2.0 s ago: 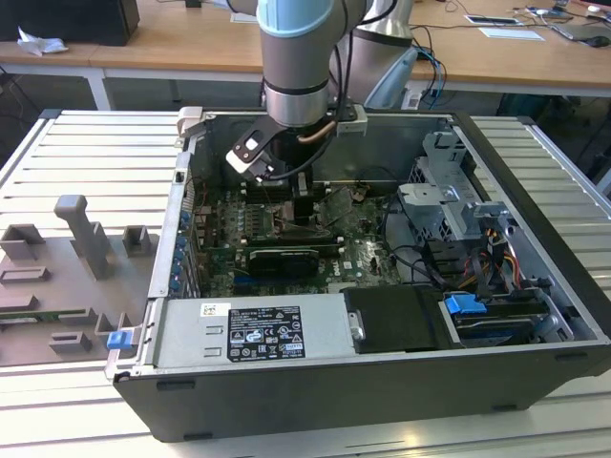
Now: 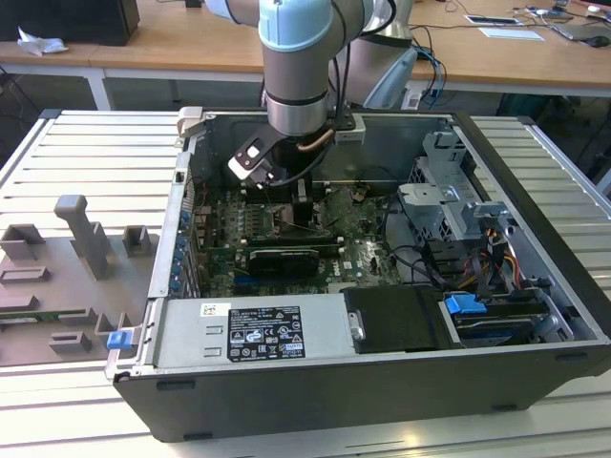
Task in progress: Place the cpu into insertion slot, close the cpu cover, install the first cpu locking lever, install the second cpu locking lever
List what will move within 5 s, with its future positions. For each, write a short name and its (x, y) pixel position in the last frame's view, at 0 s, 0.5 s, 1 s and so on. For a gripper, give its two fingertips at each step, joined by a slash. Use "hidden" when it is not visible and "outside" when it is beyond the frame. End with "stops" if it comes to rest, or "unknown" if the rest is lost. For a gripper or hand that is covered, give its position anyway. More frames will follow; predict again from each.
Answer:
gripper: (302, 230)/(300, 210) (301, 231)/(299, 211) (301, 232)/(299, 213) (301, 232)/(299, 213) (302, 232)/(299, 212) (302, 233)/(299, 213) (302, 233)/(299, 214) (302, 233)/(299, 211) (302, 227)/(299, 210) (300, 216)/(300, 216) (300, 215)/(300, 214)

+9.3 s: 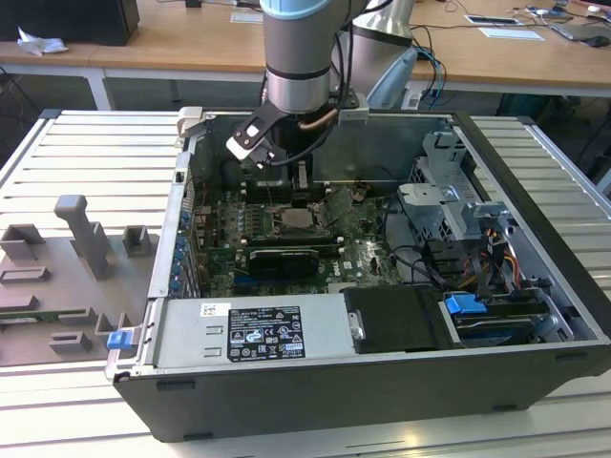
gripper: (300, 208)/(300, 208) (300, 207)/(300, 206) (300, 201)/(300, 200) (301, 192)/(301, 192) (308, 192)/(308, 192) (316, 192)/(316, 192) (321, 193)/(320, 193) (322, 193)/(322, 193) (326, 193)/(326, 193) (329, 193)/(329, 193) (332, 194)/(332, 193)

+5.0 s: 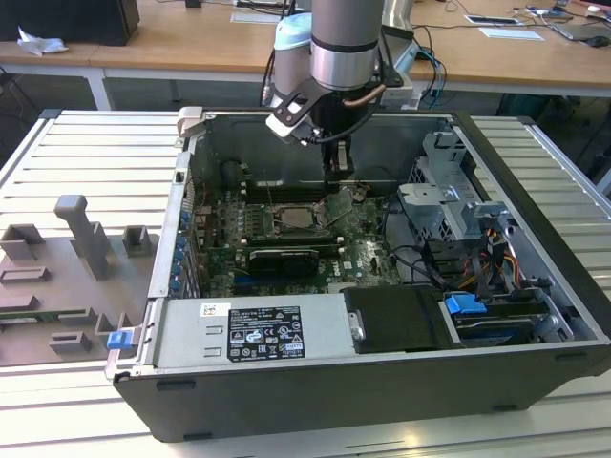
gripper: (332, 194)/(332, 193) (340, 194)/(340, 193) (351, 194)/(351, 194) (358, 195)/(358, 195) (363, 196)/(362, 196) (363, 200)/(363, 199) (357, 200)/(357, 200) (354, 200)/(354, 200) (350, 200)/(350, 200) (347, 200)/(347, 200) (344, 200)/(344, 200)

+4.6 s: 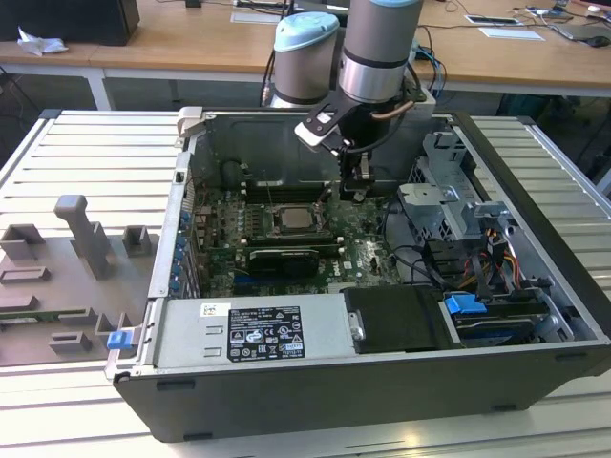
metal cpu socket cover: (326, 203) (323, 203) (321, 203) (318, 203) (308, 211) (298, 219) stops
gripper: (346, 200)/(346, 200) (343, 200)/(343, 200) (339, 200)/(339, 200) (333, 201)/(333, 200) (327, 201)/(327, 201) (321, 203)/(321, 202) (313, 209)/(313, 208) (301, 215)/(301, 214) (294, 217)/(294, 217) (289, 218)/(289, 218) (289, 221)/(289, 221)

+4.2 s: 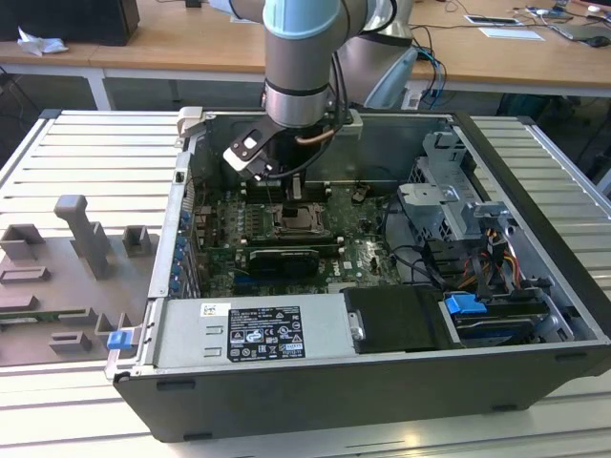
gripper: (291, 217)/(291, 217) (289, 219)/(289, 219) (289, 220)/(289, 220) (292, 217)/(292, 217) (298, 217)/(298, 217) (299, 216)/(299, 216) (299, 215)/(299, 215) (300, 209)/(299, 209) (300, 208)/(300, 208) (300, 206)/(300, 206) (300, 200)/(300, 200)

